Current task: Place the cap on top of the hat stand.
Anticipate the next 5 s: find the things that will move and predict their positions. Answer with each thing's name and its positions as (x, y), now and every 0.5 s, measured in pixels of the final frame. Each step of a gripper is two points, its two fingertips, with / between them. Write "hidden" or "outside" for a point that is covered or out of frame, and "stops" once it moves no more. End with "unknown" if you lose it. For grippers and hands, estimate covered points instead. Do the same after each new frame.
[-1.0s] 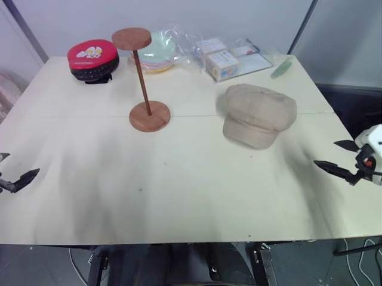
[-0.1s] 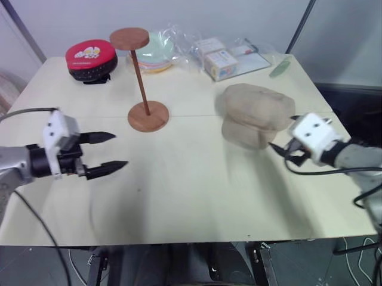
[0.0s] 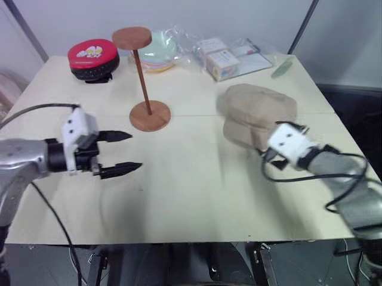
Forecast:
beige cap: (259, 115) (255, 106) (251, 98) (244, 56) (168, 60) (121, 63) (126, 63) (126, 63) (125, 61) (125, 58) (130, 62)
left gripper: (133, 136)/(143, 164) (138, 119)/(150, 147) (142, 103)/(158, 131) (120, 73)/(143, 99) (48, 72)/(78, 89) (15, 71)/(48, 84) (93, 83)/(121, 112) (124, 74)/(122, 102) (131, 84)/(126, 94) (111, 79)/(110, 91) (105, 97)/(114, 116)
right gripper: (275, 122)/(255, 148) (265, 114)/(249, 135) (255, 105)/(244, 121) (245, 63)/(218, 77) (182, 72)/(176, 86) (140, 77)/(143, 95) (178, 99)/(173, 127) (235, 89)/(226, 119) (241, 76)/(230, 103) (244, 74)/(233, 101) (246, 78)/(234, 104)

